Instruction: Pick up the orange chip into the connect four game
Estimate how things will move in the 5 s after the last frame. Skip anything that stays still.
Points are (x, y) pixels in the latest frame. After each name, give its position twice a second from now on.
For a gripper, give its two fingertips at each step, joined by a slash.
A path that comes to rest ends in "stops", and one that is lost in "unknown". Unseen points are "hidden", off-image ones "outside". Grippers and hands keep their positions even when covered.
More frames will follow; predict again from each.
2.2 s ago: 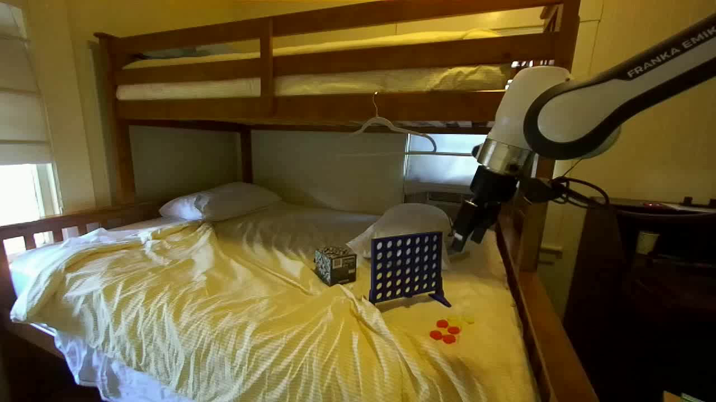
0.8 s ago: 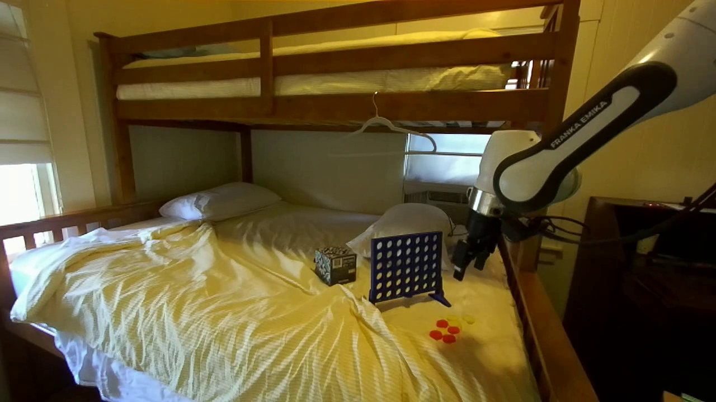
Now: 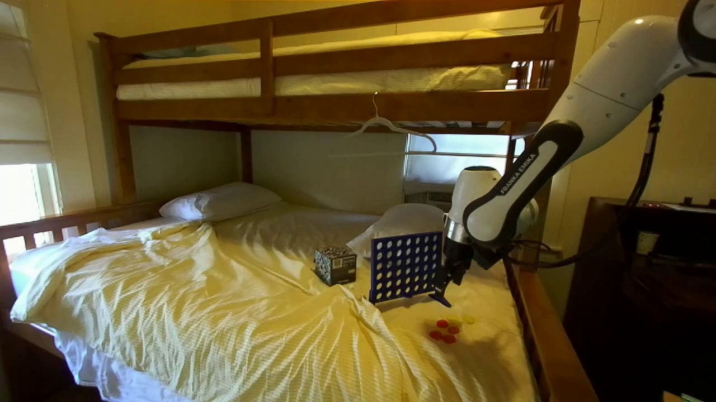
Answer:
orange chip: (442, 324) (442, 324) (442, 324) (442, 324) (442, 324) (442, 324) (442, 324) (442, 323) (439, 315) stops
gripper: (456, 284)/(439, 296) (453, 285)/(437, 297) (456, 298)/(439, 311) (450, 306)/(433, 319) (443, 313)/(430, 325) (444, 315)/(429, 329) (442, 320)/(434, 328) (440, 321)/(435, 326) (438, 311)/(432, 315) stops

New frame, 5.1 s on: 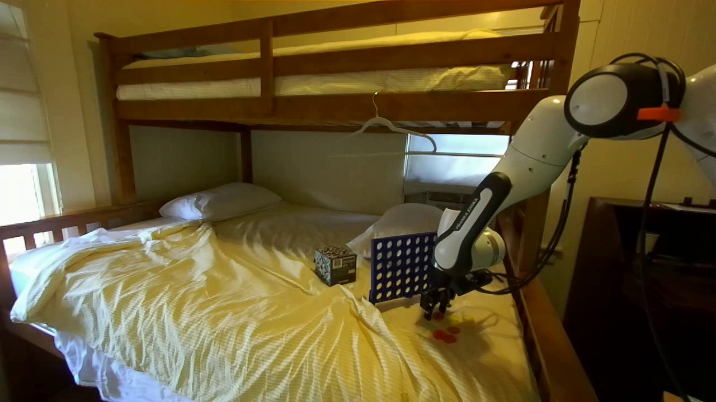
orange chip: (437, 316) (435, 315) (433, 313) (440, 304) (448, 286) (451, 260) (453, 240) (452, 226) (450, 220) stops
gripper: (441, 311)/(428, 318) (437, 314)/(430, 317) (435, 311)/(428, 314) (438, 303)/(432, 307) (447, 282)/(441, 286) (450, 254)/(443, 257) (454, 230)/(446, 232) (451, 217)/(443, 217) stops

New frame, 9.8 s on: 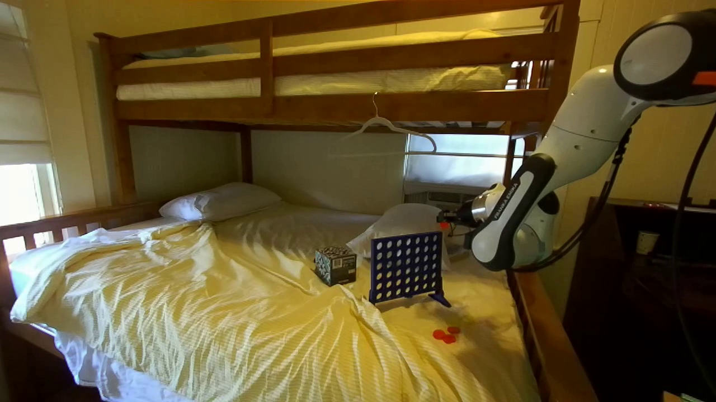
orange chip: (443, 226) (441, 224) (440, 222) (438, 221) (437, 223) (435, 223) (431, 222) (430, 224) (429, 225) stops
gripper: (445, 220)/(437, 220) (443, 220)/(435, 220) (441, 215)/(433, 215) (440, 215)/(432, 216) (439, 219)/(431, 220) (436, 219)/(428, 221) (433, 219)/(425, 220) (431, 220)/(423, 221) stops

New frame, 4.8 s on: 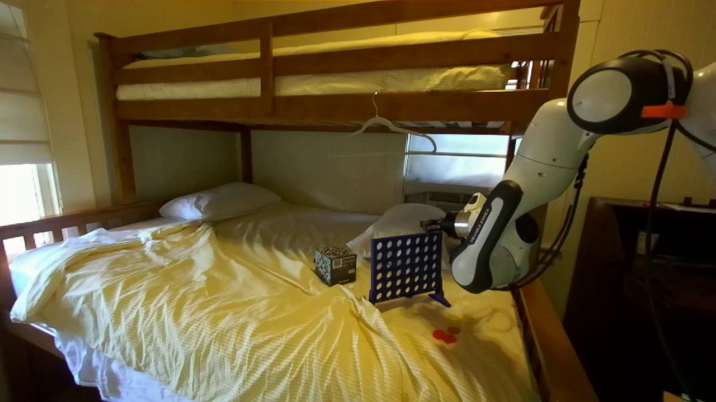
orange chip: (426, 228) (425, 229) (424, 230) (424, 231) (424, 232) (425, 238) (426, 288) stops
gripper: (428, 223)/(420, 225) (427, 224)/(419, 226) (426, 224)/(419, 226) (425, 226)/(417, 228) (425, 227)/(417, 229) (430, 224)/(413, 229) (432, 213)/(410, 217) (443, 210)/(421, 213) (458, 218)/(435, 220) (465, 225)/(443, 228) (468, 234)/(446, 239)

